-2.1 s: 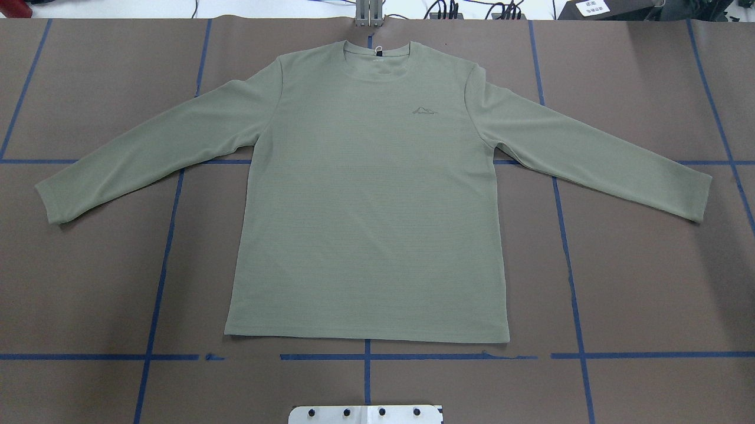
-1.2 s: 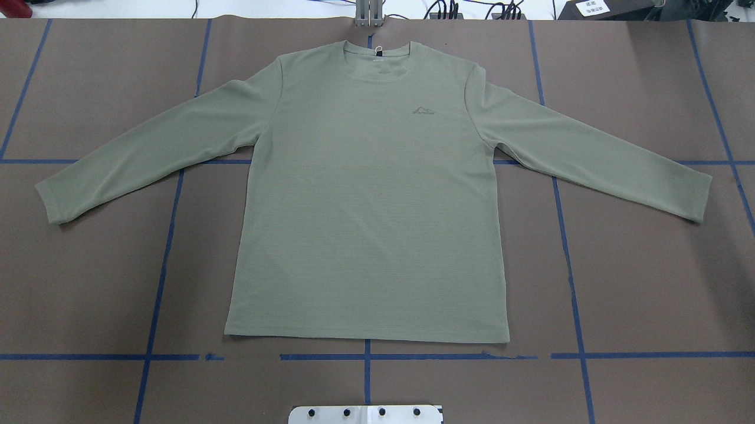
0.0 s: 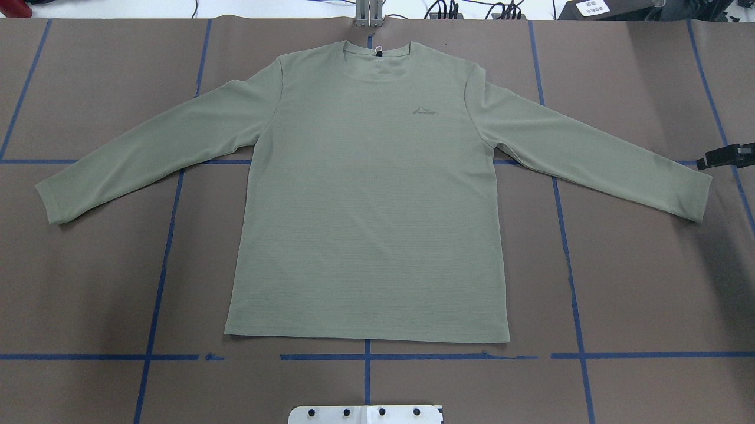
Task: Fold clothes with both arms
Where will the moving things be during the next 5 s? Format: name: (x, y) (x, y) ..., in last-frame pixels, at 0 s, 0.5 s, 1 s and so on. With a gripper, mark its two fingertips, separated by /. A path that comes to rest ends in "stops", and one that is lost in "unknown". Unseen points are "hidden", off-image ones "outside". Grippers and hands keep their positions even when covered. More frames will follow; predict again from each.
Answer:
sage green long-sleeve shirt: (372, 188) (372, 188) (372, 188) (372, 188) (372, 188) (372, 188) (372, 188) (371, 188) (369, 187) (361, 186) (351, 186)
robot's right gripper: (702, 165)/(738, 163) (689, 170)/(720, 169) (693, 175)/(723, 174) (693, 175)/(722, 175) (691, 177)/(717, 176) (689, 179)/(713, 178) (690, 180)/(708, 179) (690, 168)/(691, 168) (669, 126)/(670, 126) (586, 86)/(587, 86) (456, 35)/(458, 35)

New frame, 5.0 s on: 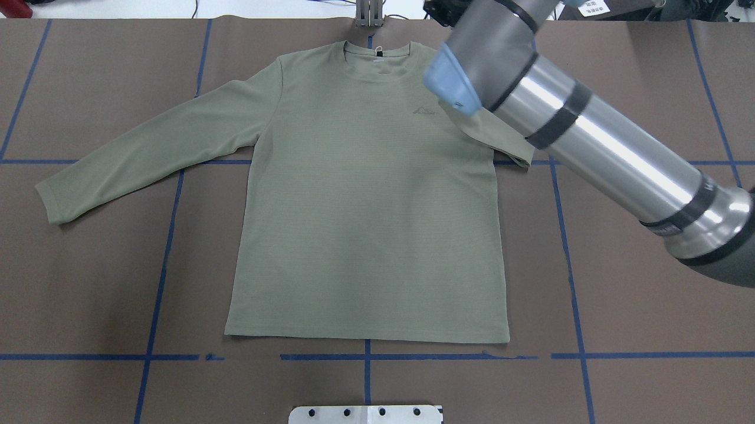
robot's left gripper: outside outside outside outside outside outside (42, 155)/(85, 161) (45, 197)/(86, 208) (37, 210)/(73, 223) (43, 217)/(64, 225) (47, 218)/(62, 224)
robot's right gripper: (464, 38)/(465, 39) (362, 28)/(363, 28) (312, 83)/(313, 83) (299, 80)/(303, 80) (283, 73)/(315, 78) (382, 40)/(427, 44) (513, 25)/(559, 24) (549, 29)/(594, 26) stops

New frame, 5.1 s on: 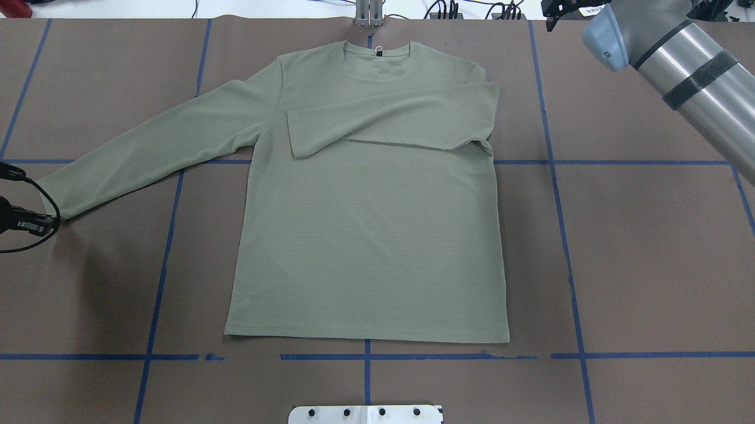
sage green long-sleeve shirt: (342, 191) (343, 191) (349, 190) (359, 188) (368, 191) stops
robot's left gripper: (50, 219)/(60, 223) (59, 214)/(59, 214) (93, 134)/(94, 134) (178, 52)/(179, 52) (324, 40)/(324, 40) (423, 83)/(424, 83) (454, 115)/(456, 115) (447, 116)/(483, 116) (345, 73)/(387, 83) (223, 39)/(256, 58) (175, 34)/(205, 54)
robot's right gripper: (549, 29)/(595, 26) (550, 29)/(595, 26) (561, 35)/(607, 33) (590, 32)/(636, 29) (600, 29)/(647, 26) (601, 30)/(647, 26) (601, 30)/(647, 27) (591, 36)/(637, 32) (543, 48)/(588, 45) (457, 76)/(501, 73) (397, 123)/(439, 114)

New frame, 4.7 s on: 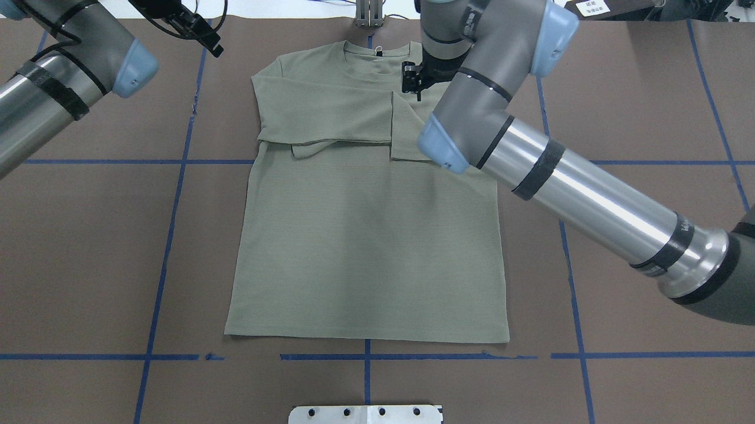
robot's left gripper: (191, 35)/(222, 54) (174, 34)/(203, 54) (175, 33)/(204, 53) (175, 33)/(204, 53) (175, 32)/(205, 53) (175, 32)/(204, 52) (176, 32)/(205, 52) (177, 31)/(206, 51) stops
robot's right gripper: (423, 96)/(467, 91) (390, 134)/(428, 125) (387, 138)/(415, 130) (382, 146)/(407, 139) (383, 150)/(402, 145) (385, 152)/(403, 147) (395, 152)/(395, 152) (406, 138)/(407, 138) (446, 107)/(446, 107) (466, 95)/(466, 95) (472, 94)/(472, 94)

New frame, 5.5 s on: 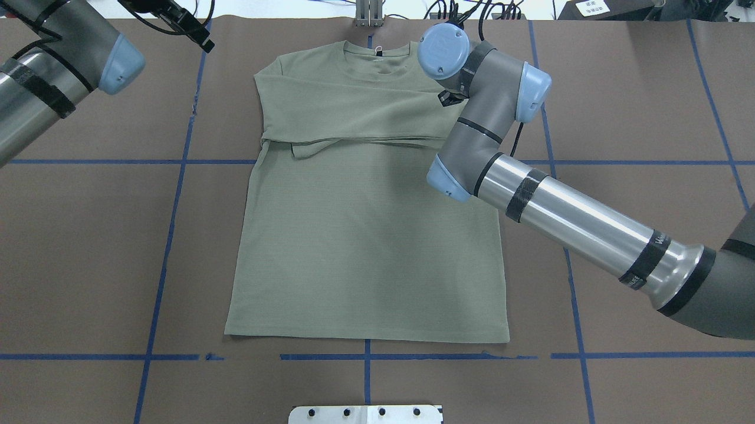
robot's left gripper: (182, 28)/(211, 49) (189, 31)/(223, 47) (197, 107)/(236, 116) (192, 195)/(232, 195) (199, 268)/(233, 261) (212, 302)/(244, 295) (218, 314)/(249, 308) (223, 318)/(253, 312) (226, 326)/(256, 320) (235, 328)/(253, 324) (245, 327)/(246, 326)
robot's right gripper: (473, 93)/(478, 91) (452, 88)/(489, 79) (467, 124)/(509, 133) (484, 198)/(527, 220) (482, 239)/(521, 261) (481, 242)/(520, 264) stops

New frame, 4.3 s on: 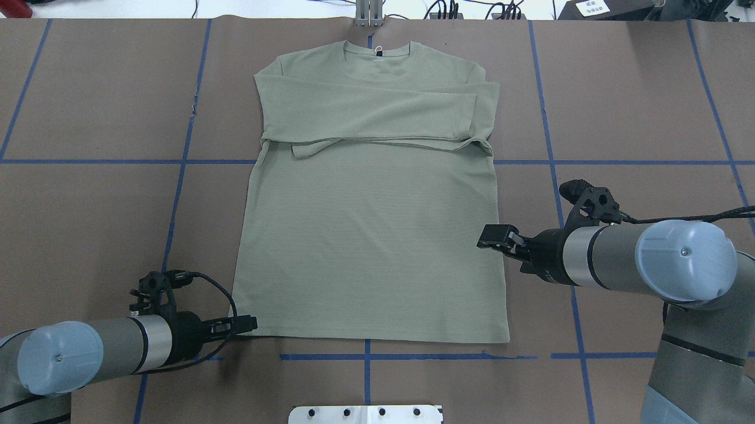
sage green long-sleeve shirt: (372, 194) (373, 194) (374, 194) (375, 194) (376, 194) (376, 194) (376, 194) (377, 194) (377, 204) (376, 232) (373, 213)
robot's left gripper: (228, 327)/(256, 322) (243, 327)/(245, 326) (249, 325)/(251, 325) (256, 315)/(258, 315) (260, 311)/(261, 311) (260, 311)/(261, 311) (259, 312)/(260, 311) (259, 312)/(260, 312) (259, 317)/(261, 317) (223, 355)/(225, 355) (247, 244)/(249, 244)
robot's right gripper: (480, 242)/(520, 264) (481, 242)/(520, 265) (491, 246)/(528, 273) (490, 270)/(523, 299) (487, 302)/(518, 327) (485, 316)/(513, 338) (483, 323)/(504, 339) (499, 332)/(500, 333) (507, 334)/(508, 335) (543, 335)/(545, 336) (522, 252)/(523, 253)

